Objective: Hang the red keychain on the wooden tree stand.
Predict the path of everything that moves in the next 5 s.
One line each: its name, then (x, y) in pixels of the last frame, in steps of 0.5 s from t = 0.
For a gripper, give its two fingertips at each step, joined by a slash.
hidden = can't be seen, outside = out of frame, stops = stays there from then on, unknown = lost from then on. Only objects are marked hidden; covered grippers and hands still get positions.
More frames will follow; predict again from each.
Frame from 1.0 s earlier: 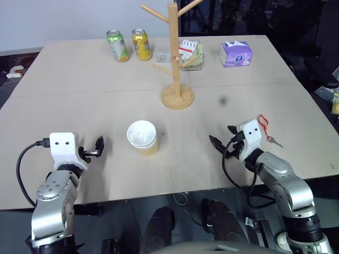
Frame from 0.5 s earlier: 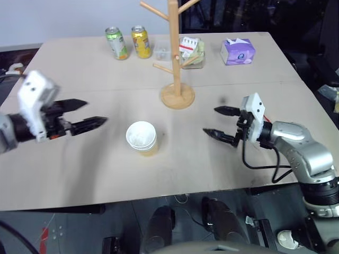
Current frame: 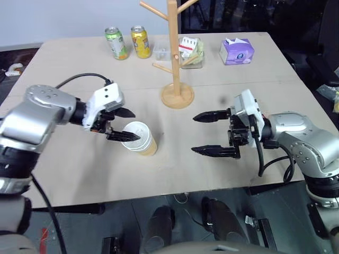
paper cup with white rim: (140, 139) (139, 139) (120, 125) (102, 112) (87, 101) (87, 101) (87, 101) (87, 101) (87, 101) (87, 101) hidden
red keychain with key: hidden (268, 130) hidden hidden hidden hidden (268, 130) (265, 129) (249, 123) (195, 79) (183, 72)
left gripper: (141, 138)/(136, 116) (142, 132)/(141, 128) (120, 119)/(119, 115) (98, 106)/(96, 103) (68, 85)/(66, 83) (119, 91)/(103, 71) (183, 139)/(178, 112) (182, 135)/(177, 108) (179, 118)/(170, 93) (156, 91)/(135, 76) (154, 85)/(129, 71)
right gripper: (191, 149)/(192, 119) (188, 149)/(192, 119) (187, 143)/(192, 114) (186, 137)/(193, 110) (186, 132)/(193, 106) (217, 122)/(231, 107) (254, 129)/(275, 121) (257, 129)/(264, 126) (245, 124)/(248, 121) (196, 81)/(201, 78) (183, 71)/(187, 69)

